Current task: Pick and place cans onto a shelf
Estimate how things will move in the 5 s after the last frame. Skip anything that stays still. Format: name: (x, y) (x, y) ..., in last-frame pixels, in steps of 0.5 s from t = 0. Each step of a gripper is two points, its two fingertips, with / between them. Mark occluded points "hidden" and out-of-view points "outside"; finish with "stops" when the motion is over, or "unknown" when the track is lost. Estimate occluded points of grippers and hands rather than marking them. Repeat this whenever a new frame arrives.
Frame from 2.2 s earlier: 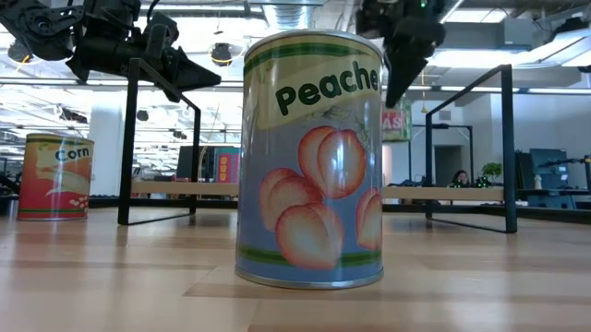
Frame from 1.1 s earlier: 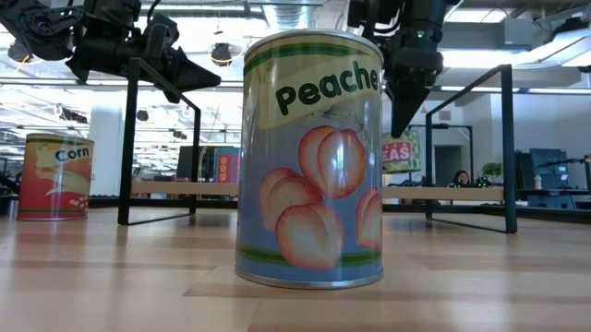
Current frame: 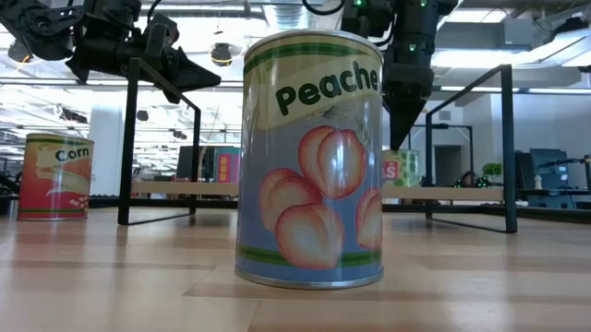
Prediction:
blue peaches can: (310, 160) (310, 160) (310, 160) (310, 160) (310, 160) (310, 160) (310, 160) (308, 160) (312, 162) (295, 110) (283, 95)
robot's left gripper: (220, 80)/(220, 80) (220, 80)/(220, 80) (220, 75)/(220, 75) (215, 45)/(215, 45) (211, 45)/(211, 45) (196, 14)/(196, 14) outside outside outside outside outside
robot's right gripper: (393, 146)/(394, 147) (383, 107)/(382, 108) (347, 28)/(347, 28) outside outside outside outside (371, 1)/(347, 28) (349, 49)/(337, 60) outside (286, 68)/(286, 68)

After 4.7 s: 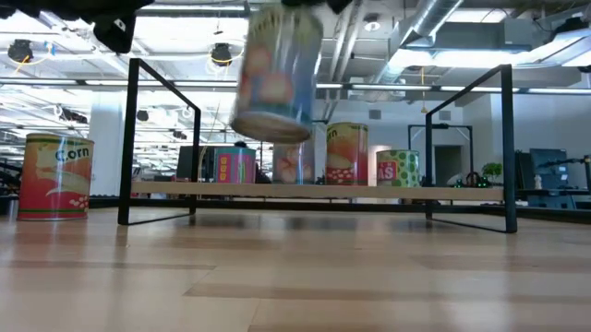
blue peaches can: (278, 75) (286, 108) (295, 141) stops
robot's left gripper: outside outside outside outside outside outside outside (69, 45)/(69, 45) (45, 122)/(34, 124) (71, 134)/(60, 141) (77, 139)/(70, 144)
robot's right gripper: (289, 2)/(289, 2) (287, 80)/(287, 80) (291, 96)/(291, 96) (291, 97)/(291, 97) (291, 97)/(291, 98) (314, 46)/(314, 47) outside outside outside outside outside

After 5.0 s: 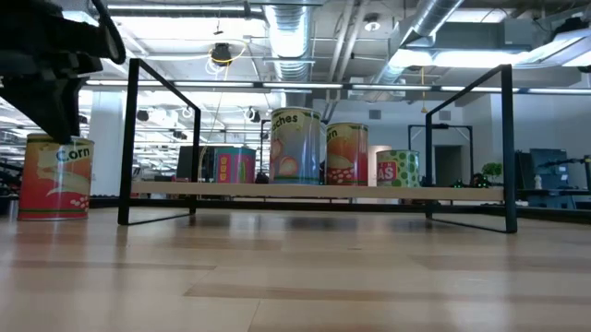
red and yellow corn can: (56, 177) (61, 178) (65, 174) (45, 127) (36, 19) (186, 88) (309, 146) (319, 162) (313, 174) (319, 174) (319, 175)
robot's left gripper: (77, 139)/(70, 144) (82, 145)/(76, 149) (73, 148)/(73, 148) (37, 103)/(37, 103) outside outside (285, 100)/(285, 100) (297, 102)/(297, 102) (320, 85)/(315, 84) outside outside

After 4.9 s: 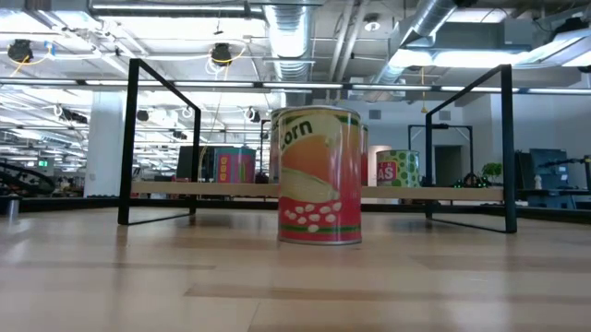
red and yellow corn can: (319, 175) (319, 175) (319, 175) (319, 175) (320, 176) (343, 177) (349, 136) (353, 134) (353, 146) stops
robot's left gripper: outside (107, 23)/(107, 23) (108, 41)/(108, 41) stops
robot's right gripper: outside outside (309, 43)/(312, 55) (303, 90)/(309, 94) (309, 105)/(315, 108) (337, 108)/(337, 109) (368, 42)/(368, 42) (355, 99)/(355, 99) (350, 107)/(350, 107) (350, 109)/(349, 108) (356, 62)/(355, 62)

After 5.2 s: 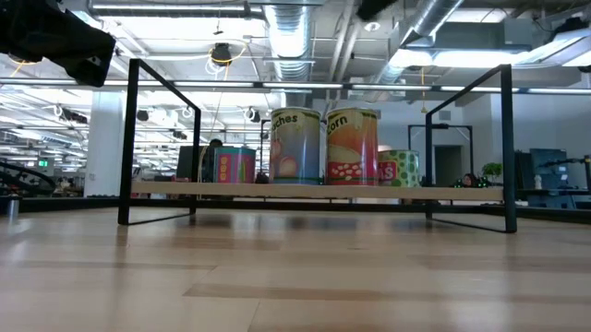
sliced carrots can: hidden hidden hidden hidden hidden (538, 51) (407, 108) (428, 135) (410, 140) (413, 147) (418, 162)
robot's right gripper: (357, 23)/(357, 24) outside outside outside outside outside (419, 81)/(419, 81) (445, 109)/(444, 109) (427, 116)/(426, 116) (426, 122)/(425, 122) (433, 139)/(430, 139)

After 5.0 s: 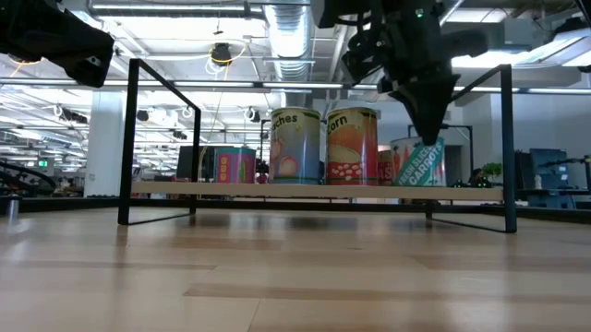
teal and orange can: hidden hidden hidden hidden hidden hidden hidden hidden hidden (28, 9) (54, 0)
robot's left gripper: (111, 43)/(110, 43) (111, 42)/(110, 42) (111, 42)/(111, 42) (111, 42)/(111, 42) (91, 12)/(91, 12) outside outside outside outside outside outside
robot's right gripper: (433, 139)/(430, 139) (425, 141)/(423, 140) (423, 141)/(419, 139) (428, 103)/(423, 101) outside outside outside outside outside outside outside

